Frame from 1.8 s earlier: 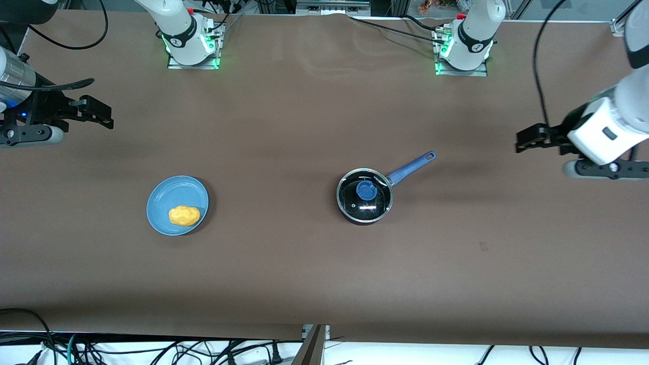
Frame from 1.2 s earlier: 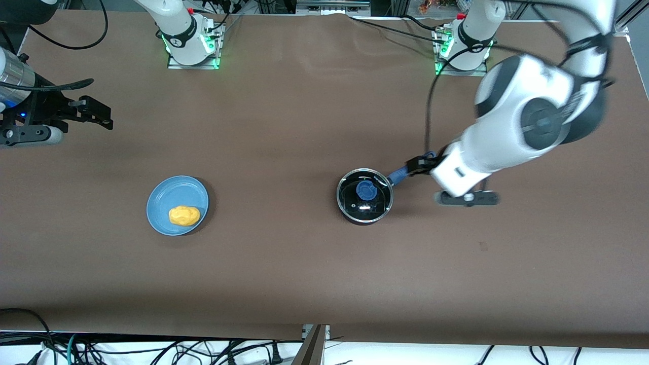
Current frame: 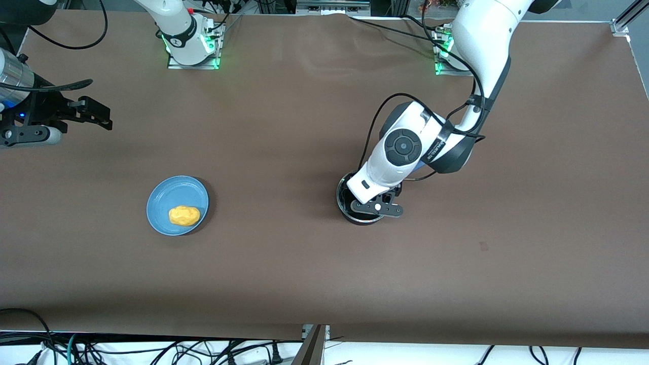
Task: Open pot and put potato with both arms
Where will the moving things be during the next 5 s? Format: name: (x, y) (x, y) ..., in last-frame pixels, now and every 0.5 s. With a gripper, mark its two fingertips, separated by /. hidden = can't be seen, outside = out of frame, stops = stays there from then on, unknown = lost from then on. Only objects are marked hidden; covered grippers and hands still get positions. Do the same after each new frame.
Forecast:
glass lid with blue knob: (365, 196) (365, 196) (365, 196) (366, 197) (405, 210) (469, 207) (533, 203) (542, 202) stops
yellow potato: (185, 215) (185, 215) (185, 215) (185, 215) (185, 215) (186, 211) (188, 206) (190, 206) stops
robot's left gripper: (352, 189)/(381, 193) (354, 189)/(381, 194) (356, 190)/(377, 194) (359, 192)/(379, 196) (400, 204)/(421, 211) (494, 212)/(515, 222) (537, 199)/(556, 211) (547, 192)/(564, 204) (542, 193)/(557, 205) (539, 191)/(560, 209) (534, 186)/(561, 199)
robot's right gripper: (67, 129)/(108, 126) (67, 129)/(108, 126) (92, 148)/(129, 145) (133, 197)/(165, 194) (153, 217)/(181, 217) (161, 219)/(187, 223) (173, 215)/(194, 220) (211, 207)/(217, 210) (192, 206)/(211, 208) (171, 204)/(197, 194) (173, 211)/(197, 198)

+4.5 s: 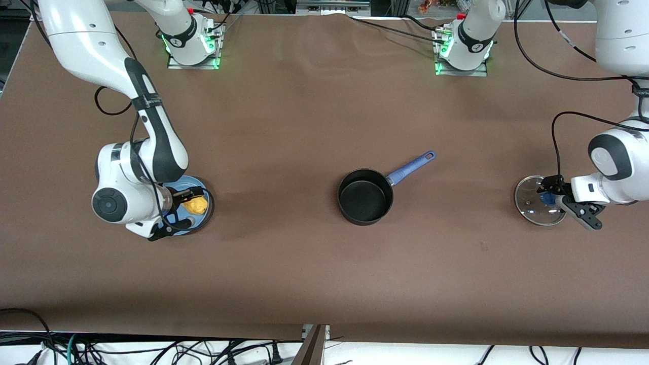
yellow potato: (195, 205) (194, 206) (192, 205) (188, 202) (183, 198) (179, 197) (207, 194) (295, 189) (359, 194) (373, 200) (373, 203)
robot's left gripper: (539, 191)/(560, 209) (534, 186)/(561, 199) (516, 160)/(550, 165) (514, 144)/(551, 146) (512, 146)/(548, 148) (510, 146)/(547, 148) (512, 147)/(549, 148) (514, 148)/(551, 150) (515, 149)/(552, 150) (516, 150)/(553, 151) (519, 153)/(556, 153)
robot's right gripper: (171, 204)/(197, 194) (173, 211)/(197, 198) (172, 211)/(194, 199) (171, 205)/(193, 195) (176, 202)/(194, 194) (179, 201)/(190, 196) (193, 199)/(205, 197) (302, 186)/(315, 193) (360, 182)/(374, 191) (339, 186)/(359, 200) (264, 184)/(290, 193)

